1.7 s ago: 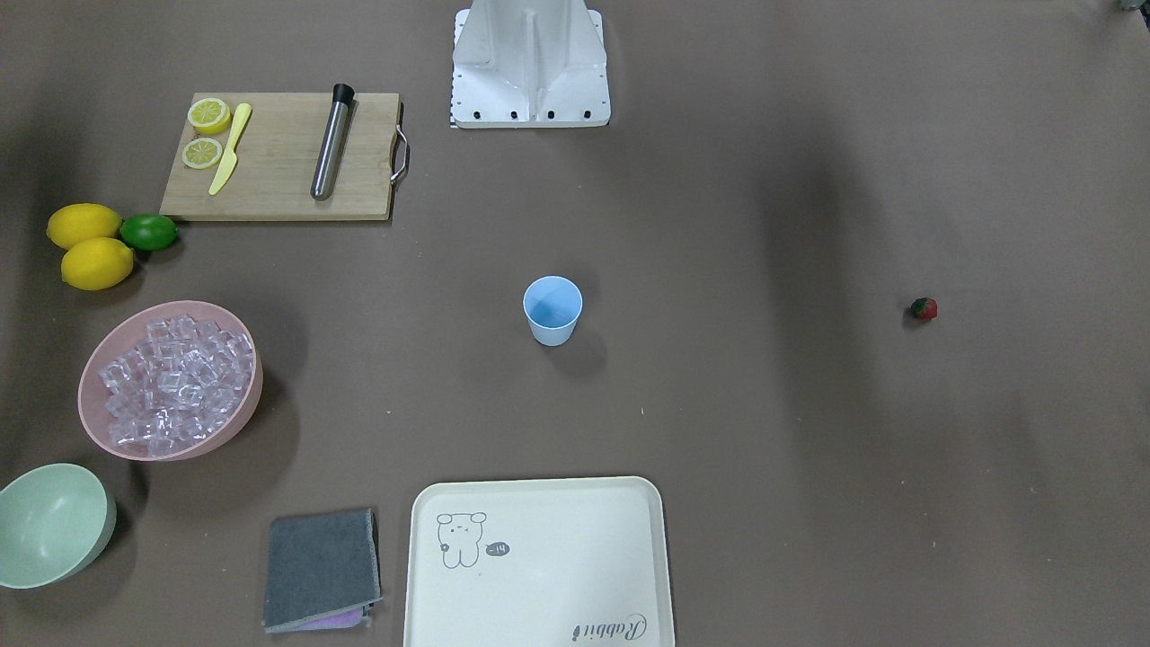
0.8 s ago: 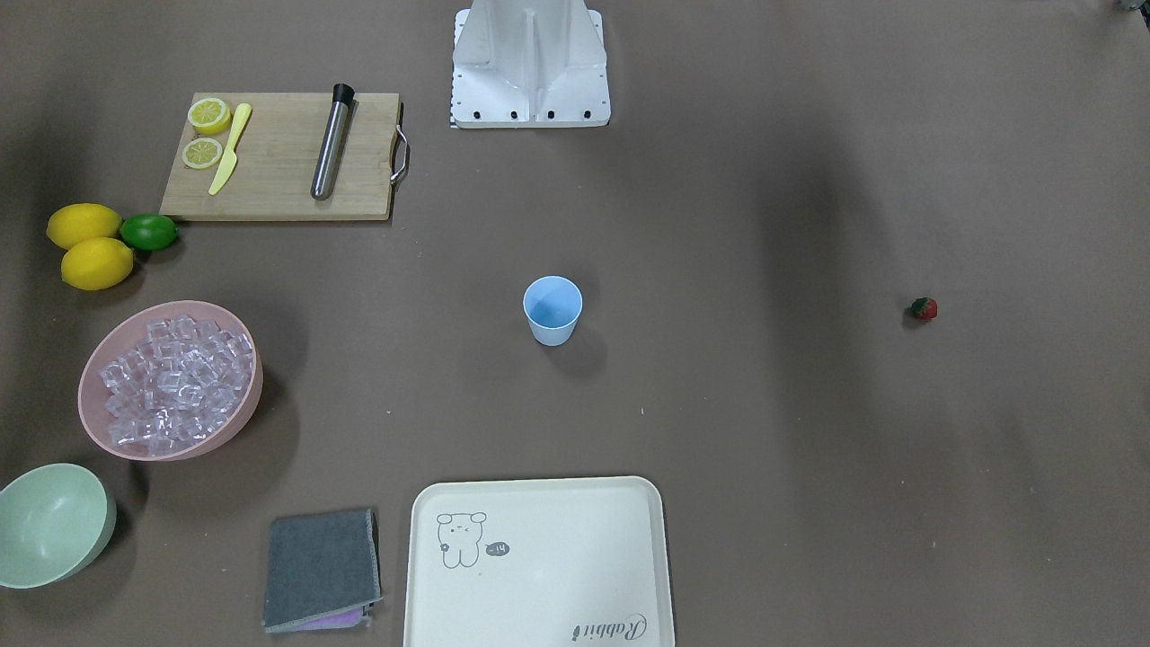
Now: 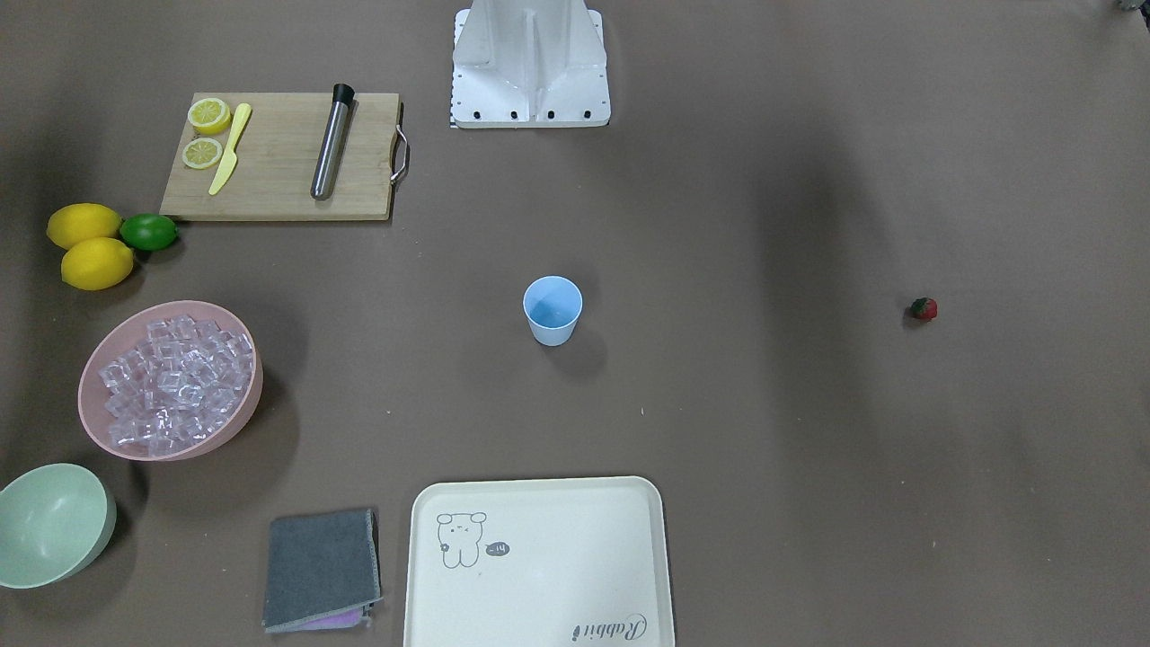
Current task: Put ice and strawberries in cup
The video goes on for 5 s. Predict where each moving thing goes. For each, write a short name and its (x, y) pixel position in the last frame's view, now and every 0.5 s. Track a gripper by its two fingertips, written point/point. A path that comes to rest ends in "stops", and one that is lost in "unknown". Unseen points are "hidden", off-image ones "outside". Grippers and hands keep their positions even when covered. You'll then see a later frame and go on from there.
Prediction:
robot's right gripper: outside outside outside outside outside outside (5, 299)/outside (113, 332)/(36, 340) (177, 377)/(101, 385) (203, 383)/(130, 391) (210, 384)/(139, 391)

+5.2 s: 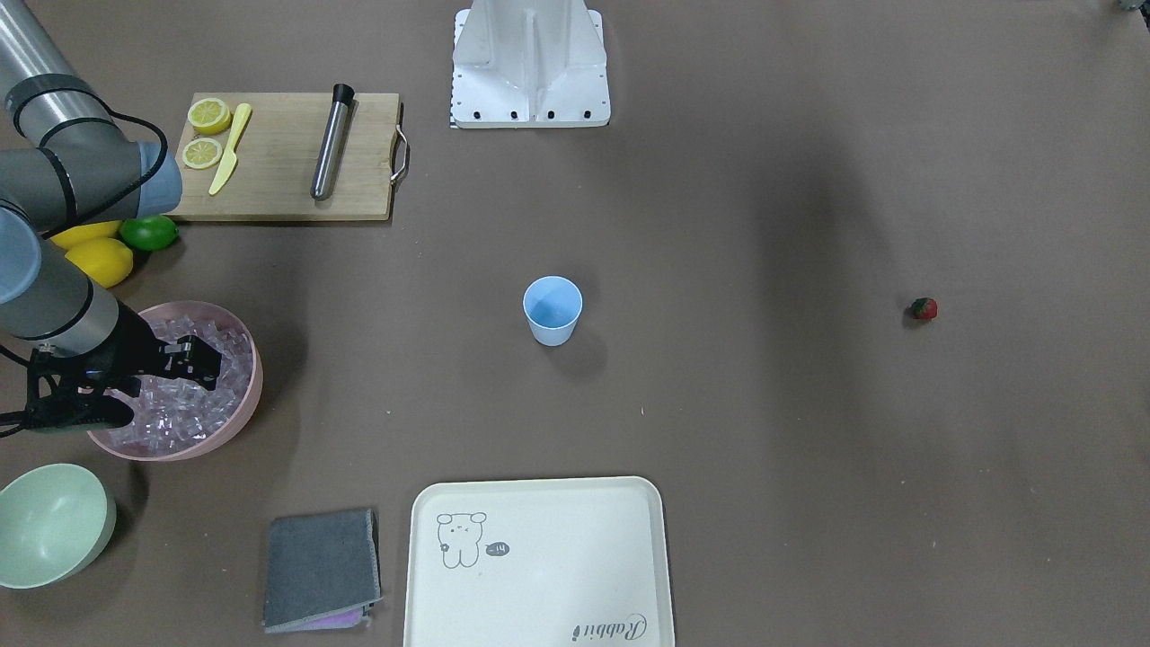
clear ice cube: (187, 383) (187, 383) (187, 383) (186, 383) (181, 383) (176, 379) (221, 364) (338, 333) (456, 301) (538, 287) (550, 306)
robot's right gripper: (212, 384)/(142, 390) (219, 380)/(150, 386) (217, 378)/(150, 383) (211, 380)/(173, 383) (207, 381)/(170, 384) (197, 376)/(159, 381) (277, 355)/(240, 361) (443, 305)/(410, 311) (536, 279)/(503, 285) (562, 286)/(529, 291) (563, 293)/(530, 298)

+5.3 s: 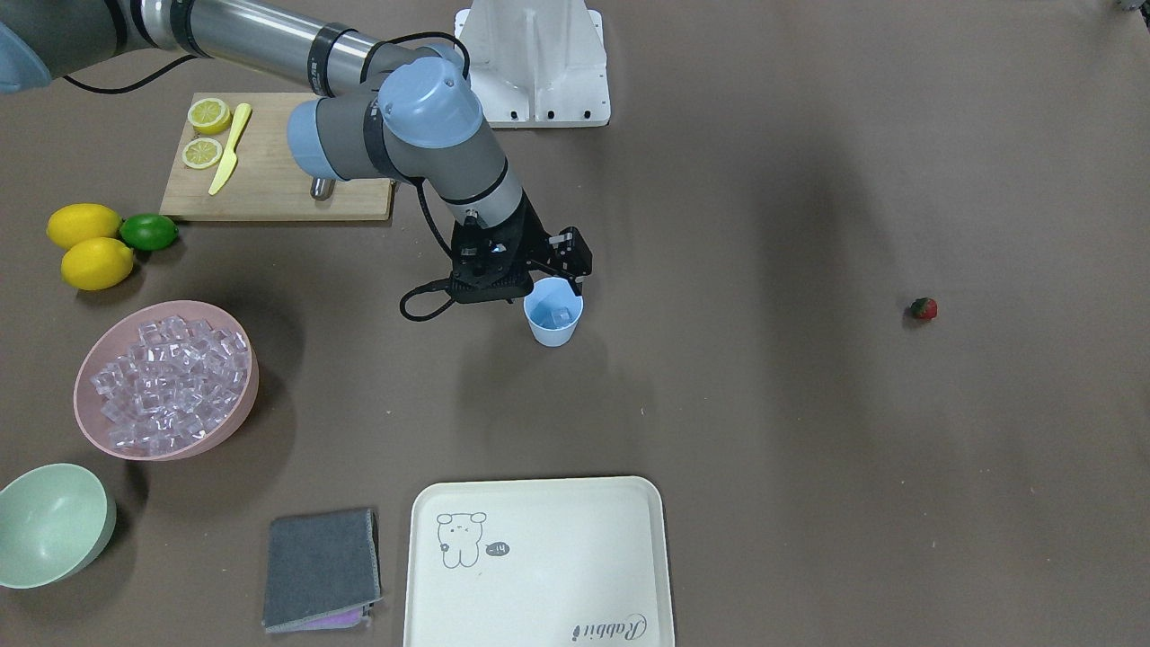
robot's right gripper: (575, 295)/(519, 302) (571, 280)/(505, 287) (446, 298)/(375, 295) (284, 322)/(204, 317) (229, 332)/(143, 330) (220, 365)/(139, 365) (215, 371)/(140, 370) (221, 366)/(149, 366) (216, 367)/(144, 367) (209, 369)/(137, 369) (204, 368)/(140, 368)

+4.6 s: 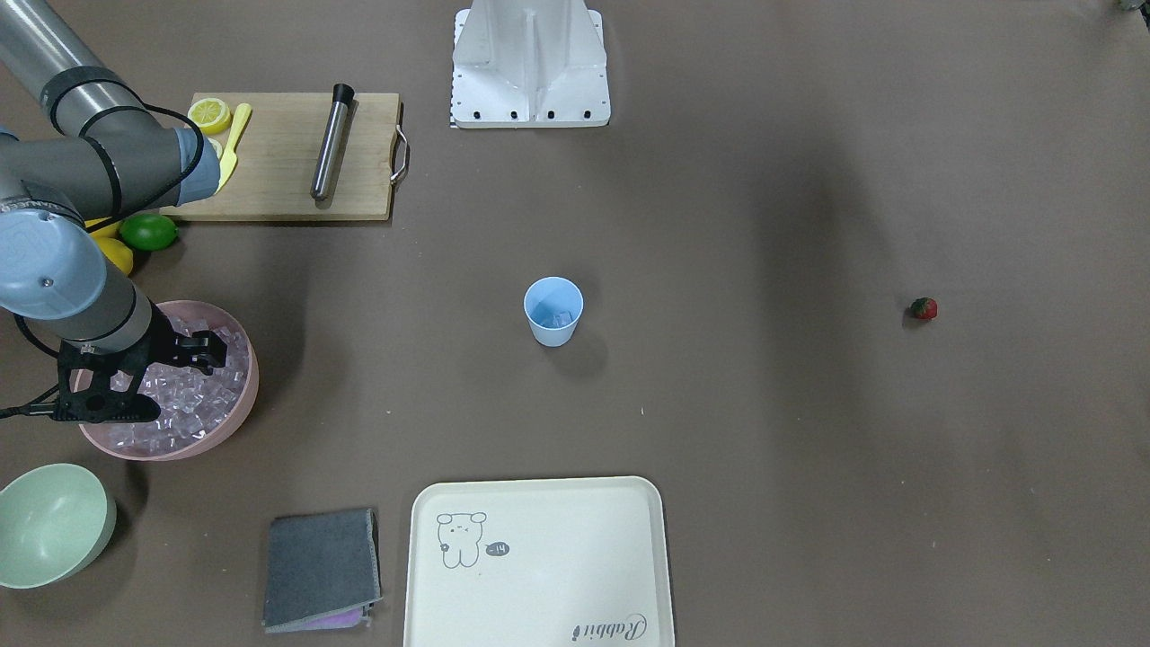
clear ice cube: (190, 368) (190, 368) (176, 371) (208, 360) (323, 329) (437, 297) (500, 289) (541, 292) (550, 299) (547, 307) (544, 313)
robot's left gripper: outside outside outside outside outside outside outside outside outside outside outside/(1142, 265)
robot's right gripper: (209, 368)/(137, 369) (200, 368)/(146, 368) (176, 370)/(155, 371) (157, 381)/(136, 382) (262, 351)/(243, 354) (442, 301)/(425, 304) (542, 280)/(525, 282) (562, 292)/(546, 294) (560, 304)/(543, 305) (578, 299)/(527, 303) (473, 277)/(404, 281)

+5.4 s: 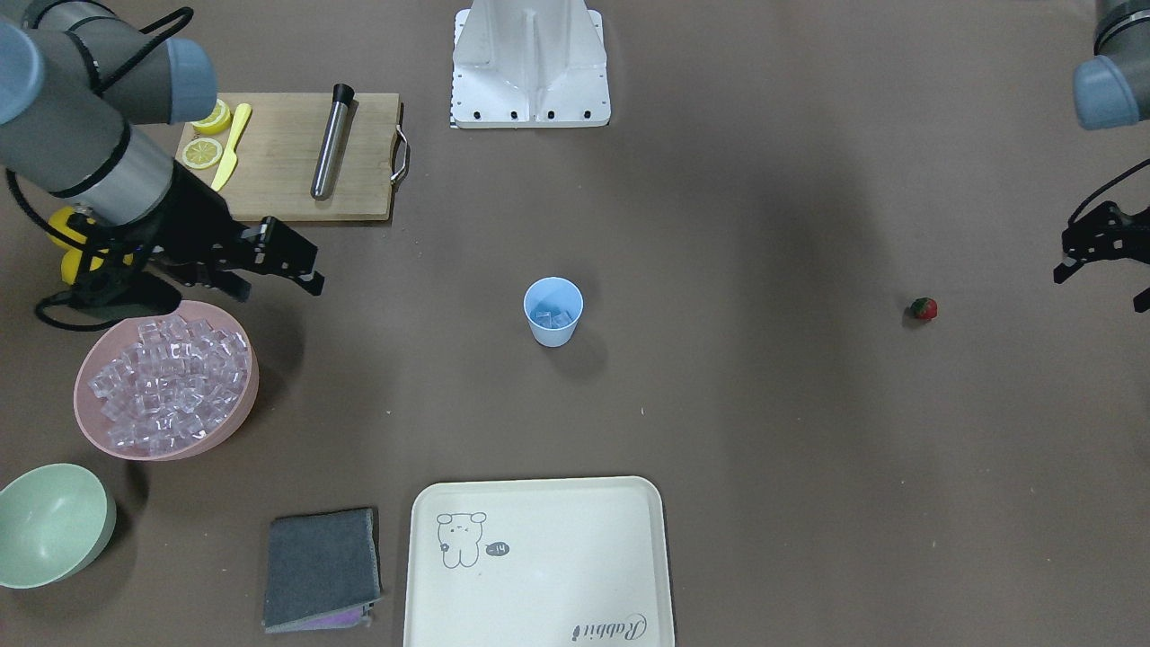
red strawberry: (924, 309) (924, 309) (924, 309) (924, 309) (924, 309) (927, 309) (933, 308) (938, 307) (809, 290) (680, 273) (599, 268)
robot's left gripper: (1133, 303)/(1058, 276) (1047, 293)/(979, 275) (976, 292)/(913, 279) (963, 303)/(904, 289) (958, 315)/(900, 302) (949, 318)/(903, 307) (934, 315)/(911, 310) (946, 316)/(922, 310) (882, 319)/(857, 311) (701, 293)/(677, 287) (582, 269)/(557, 263)
robot's right gripper: (323, 289)/(255, 296) (206, 305)/(138, 314) (197, 305)/(128, 314) (197, 307)/(128, 316) (199, 308)/(130, 317) (201, 308)/(132, 316) (202, 307)/(133, 316) (205, 301)/(136, 312) (203, 305)/(133, 314) stops

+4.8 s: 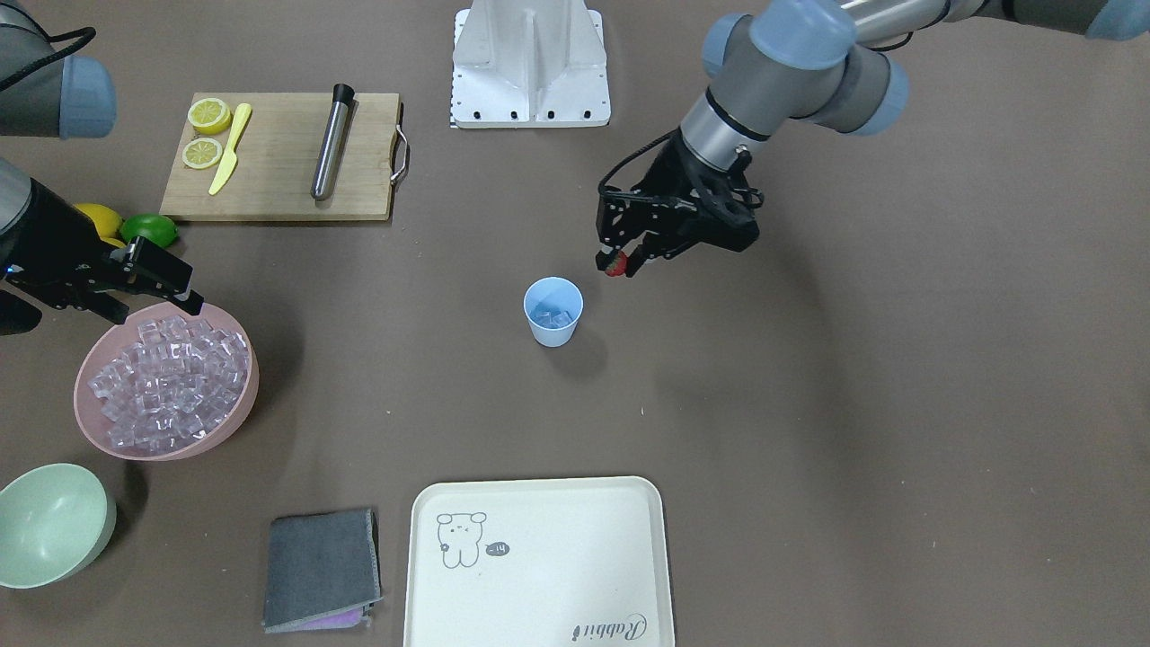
red strawberry: (615, 264) (583, 272) (553, 281) (553, 295) (553, 309) (553, 323) stops
robot's left gripper: (622, 273)/(598, 268) (566, 279)/(541, 274) (564, 293)/(539, 289) (581, 299)/(533, 291) (624, 305)/(557, 292) (794, 307)/(718, 282) (1003, 322)/(920, 305) outside/(1116, 282) outside outside outside
robot's right gripper: (199, 310)/(129, 318) (197, 312)/(127, 320) (196, 312)/(126, 320) (194, 313)/(124, 320) (181, 313)/(111, 321) (87, 315)/(15, 323) outside outside outside outside outside

